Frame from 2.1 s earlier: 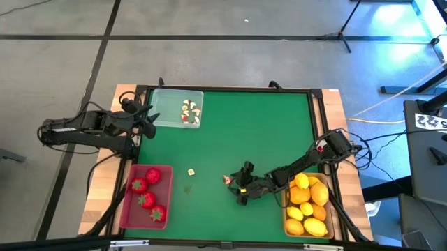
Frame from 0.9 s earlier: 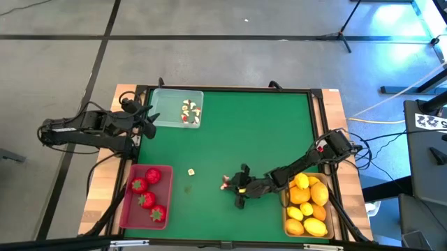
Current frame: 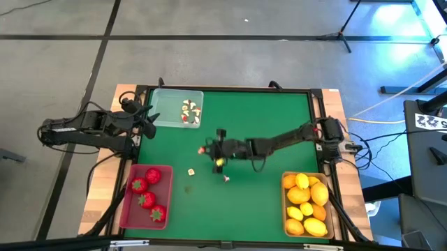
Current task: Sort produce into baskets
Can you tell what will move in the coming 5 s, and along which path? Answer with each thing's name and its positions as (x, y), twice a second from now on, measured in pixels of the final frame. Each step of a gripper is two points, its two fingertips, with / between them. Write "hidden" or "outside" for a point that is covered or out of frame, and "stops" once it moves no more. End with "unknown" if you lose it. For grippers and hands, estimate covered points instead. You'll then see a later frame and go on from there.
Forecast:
red-capped toy mushroom: (202, 150) (195, 115) (187, 111) (188, 111) (189, 117) stops
robot's right gripper: (202, 153)/(203, 150) (195, 118)/(196, 115) (188, 107)/(190, 105) (190, 110)/(192, 107) (188, 114)/(192, 107) (198, 153)/(198, 143) (227, 182)/(225, 169) (230, 195)/(229, 180) (227, 207)/(225, 190) (228, 212)/(226, 195) (228, 214)/(227, 199)

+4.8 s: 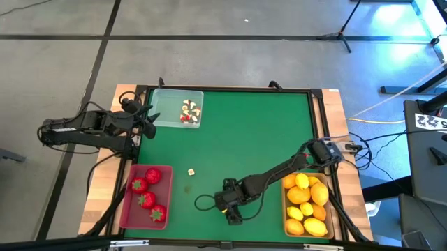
robot's right gripper: (226, 215)/(225, 199) (232, 211)/(232, 198) (231, 207)/(230, 198) (228, 202)/(228, 200) (211, 174)/(210, 173) (184, 119)/(185, 118) (184, 109)/(184, 107) (183, 111)/(187, 103) (184, 161)/(183, 151) (189, 179)/(186, 169) (190, 178)/(188, 168)

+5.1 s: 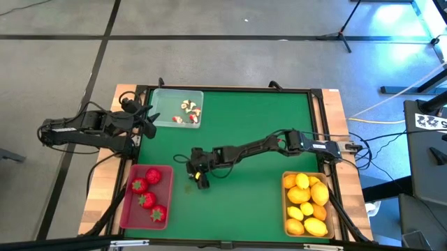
robot's right gripper: (190, 178)/(188, 168) (190, 175)/(189, 170) (187, 161)/(187, 157) (184, 122)/(185, 118) (188, 112)/(191, 105) (187, 111)/(193, 102) (178, 109)/(182, 98) (211, 104)/(214, 91) (263, 111)/(263, 96) (299, 114)/(300, 99) (329, 117)/(329, 106)

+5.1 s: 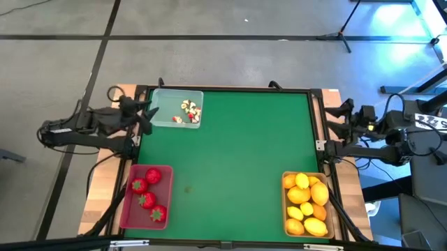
robot's left gripper: (152, 102)/(158, 108) (138, 101)/(142, 107) (162, 113)/(165, 119) (175, 137)/(173, 146) (176, 142)/(175, 151) stops
robot's right gripper: (325, 120)/(324, 109) (309, 127)/(309, 117) (294, 137)/(293, 126) (289, 143)/(288, 132) (283, 147)/(282, 136) stops

